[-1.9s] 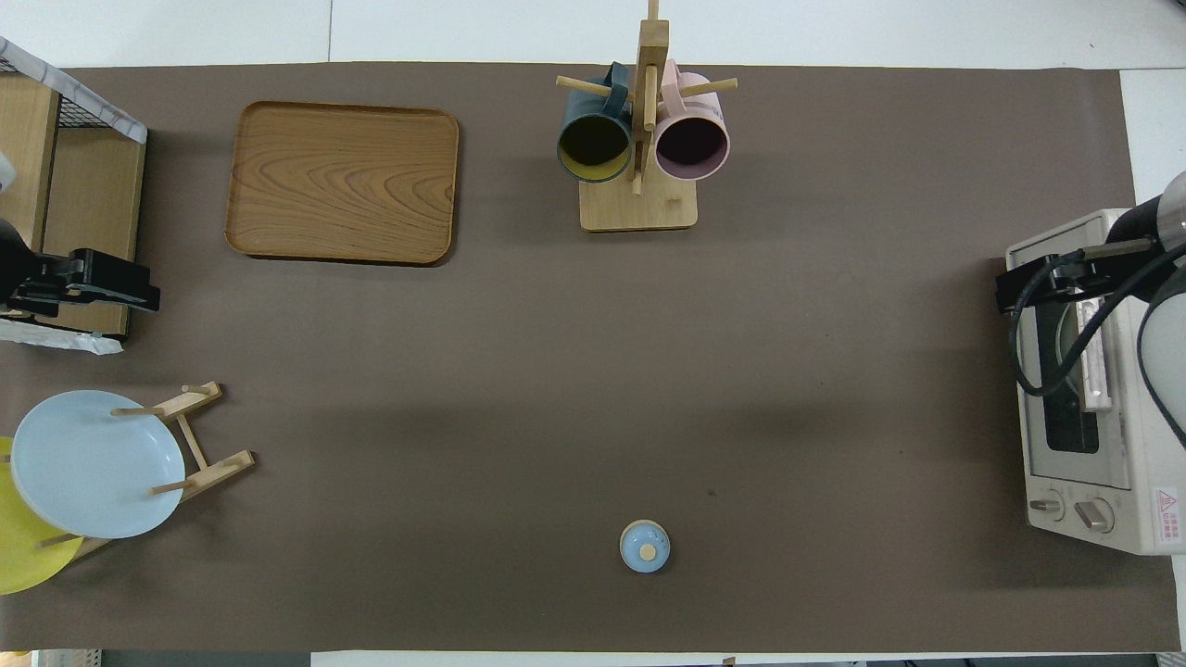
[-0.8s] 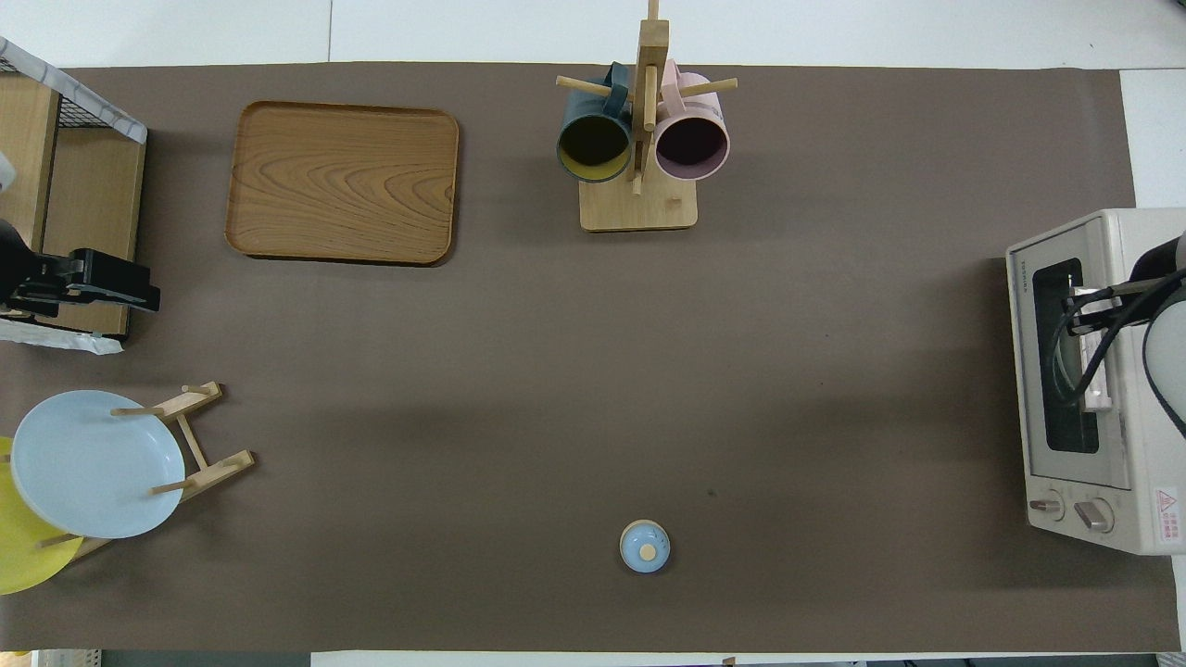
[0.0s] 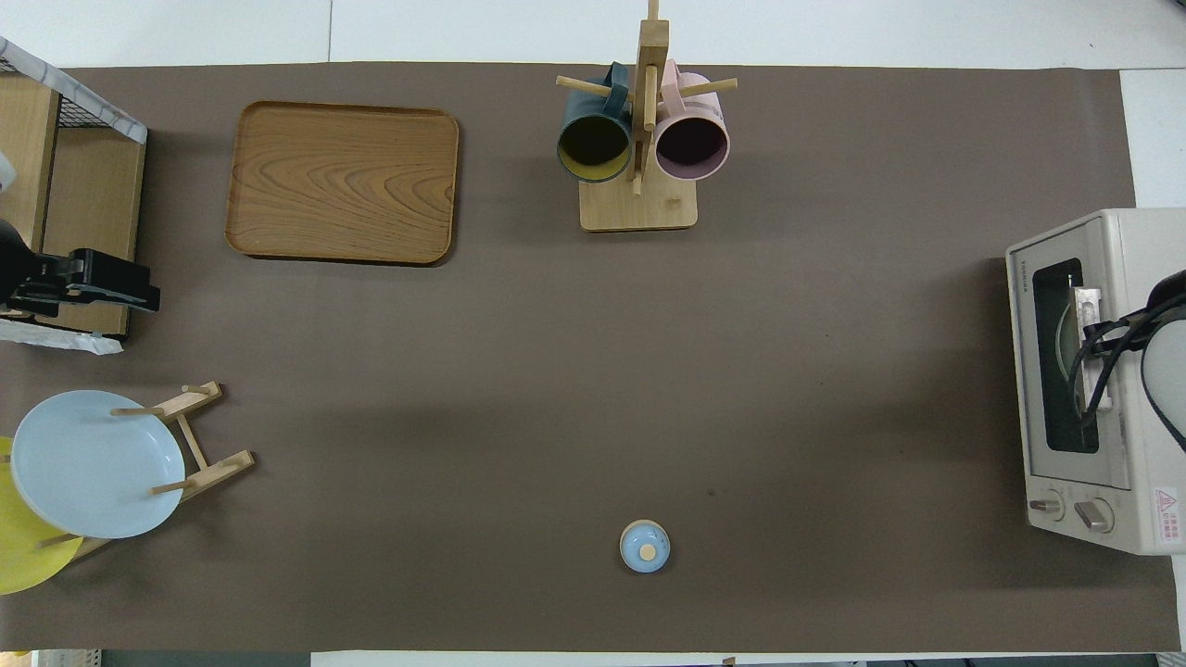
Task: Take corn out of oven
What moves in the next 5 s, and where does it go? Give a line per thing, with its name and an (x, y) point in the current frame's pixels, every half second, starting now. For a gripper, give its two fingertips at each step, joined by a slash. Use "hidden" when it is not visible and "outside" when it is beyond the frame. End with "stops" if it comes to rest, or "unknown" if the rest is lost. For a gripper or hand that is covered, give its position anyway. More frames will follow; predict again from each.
toaster oven door: (1067, 354) (1063, 354) (1038, 354) (1008, 356) (978, 360) (965, 362) stops
light green plate: hidden hidden hidden hidden hidden hidden (1086, 346) hidden hidden (1053, 346) (1053, 346)
yellow corn cob: hidden hidden (1097, 345) hidden hidden hidden (1097, 345) hidden hidden (1045, 350) (1045, 350)
robot's right gripper: (1102, 346)/(1101, 346) (1091, 348)/(1090, 348) (1044, 347)/(1043, 347) (982, 342)/(981, 343) (915, 335)/(914, 335) (888, 337)/(888, 337) (883, 334)/(883, 334) (846, 328)/(845, 328) (935, 337)/(899, 340) (997, 358)/(961, 358) (998, 363)/(970, 365)

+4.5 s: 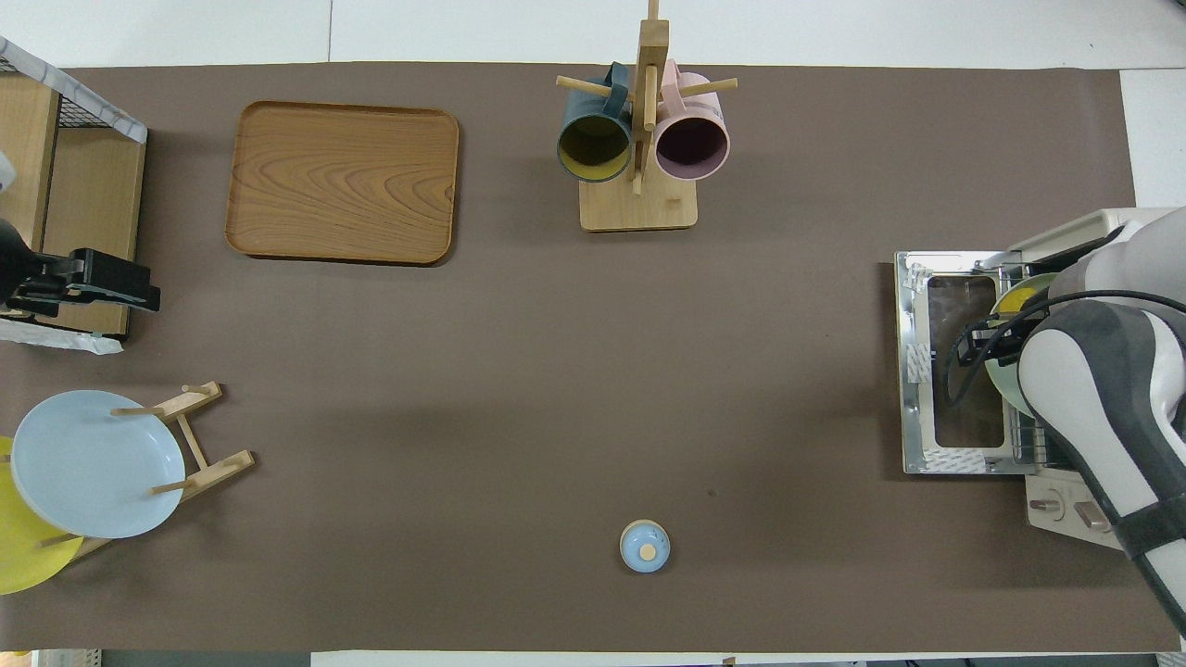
light green plate: (1053, 346) (1053, 346) (1053, 346) (1053, 346) (1050, 346) hidden hidden (889, 349) (717, 376) (634, 388) (625, 387)
yellow corn cob: (1045, 350) (1045, 350) (1045, 350) (1045, 350) (1045, 348) hidden hidden (908, 342) (734, 374) (648, 386) hidden
robot's right gripper: (999, 358)/(962, 359) (1000, 363)/(972, 365) (1006, 366)/(978, 370) (989, 369)/(985, 369) (989, 369)/(987, 369) (959, 361)/(957, 362) (924, 367)/(922, 368) (763, 383)/(761, 383) (604, 401)/(602, 402) (571, 396)/(569, 396) (576, 379)/(551, 379)

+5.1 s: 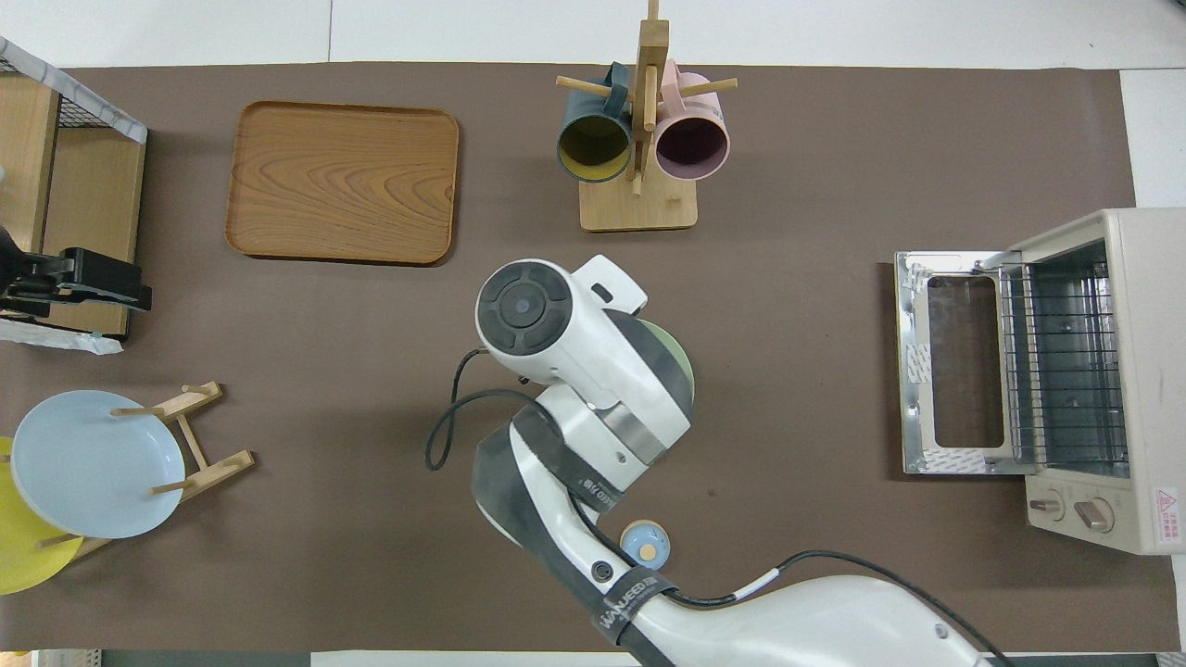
toaster oven door: (962, 363) (962, 363) (962, 363) (962, 363) (962, 363) hidden (1035, 354) (1057, 354) (1067, 354) stops
yellow corn cob: hidden hidden (610, 396) (610, 396) (614, 395) (598, 391) (456, 284) (384, 222) (345, 193) stops
robot's left gripper: (139, 295)/(43, 303) (185, 288)/(89, 299) (437, 307)/(354, 319) (592, 336)/(523, 352) (635, 365)/(574, 377) (613, 366)/(577, 373) (467, 242)/(428, 253) (386, 181)/(348, 188) (356, 159)/(321, 162) (362, 169)/(328, 169) (345, 164)/(283, 166)
robot's right gripper: (595, 366)/(578, 366) (748, 340)/(747, 340) (850, 358)/(850, 358) (877, 366)/(877, 366) (895, 364)/(894, 364) (952, 357)/(951, 357) (1029, 352)/(1028, 352) (1083, 358)/(1082, 358) (1038, 348)/(1032, 350) (1082, 314)/(1009, 327) (1077, 294)/(983, 306)

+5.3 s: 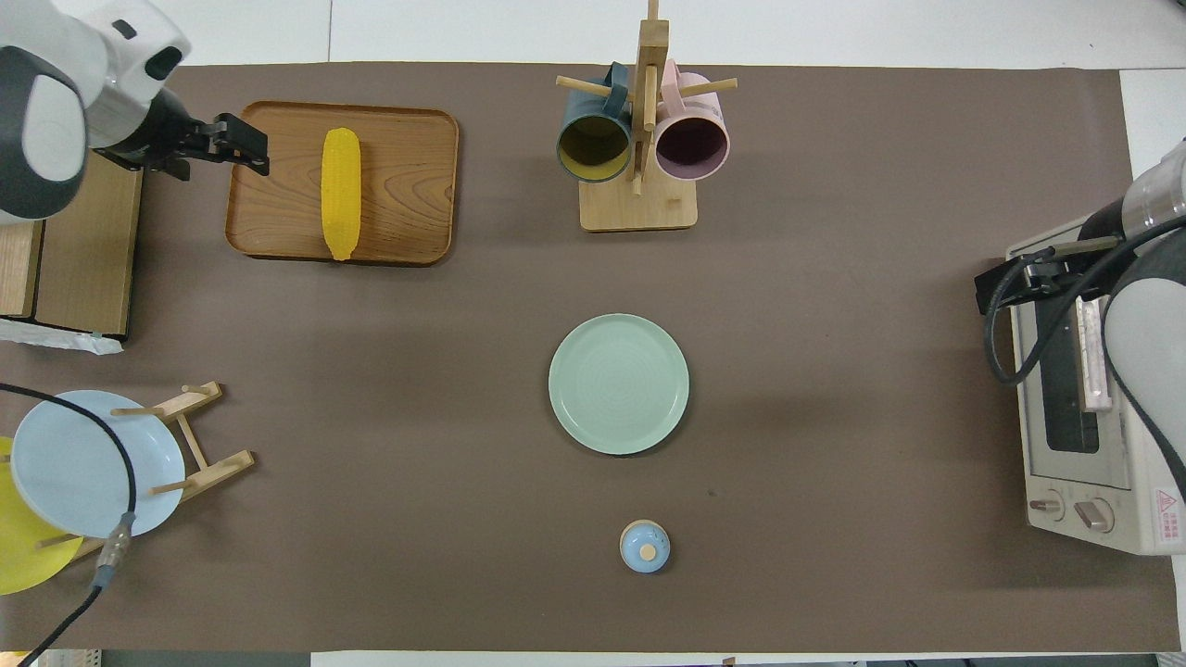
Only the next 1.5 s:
robot's left gripper: (261, 163)/(188, 168) (129, 244)/(31, 254) (106, 338)/(6, 350) (105, 312)/(4, 322)

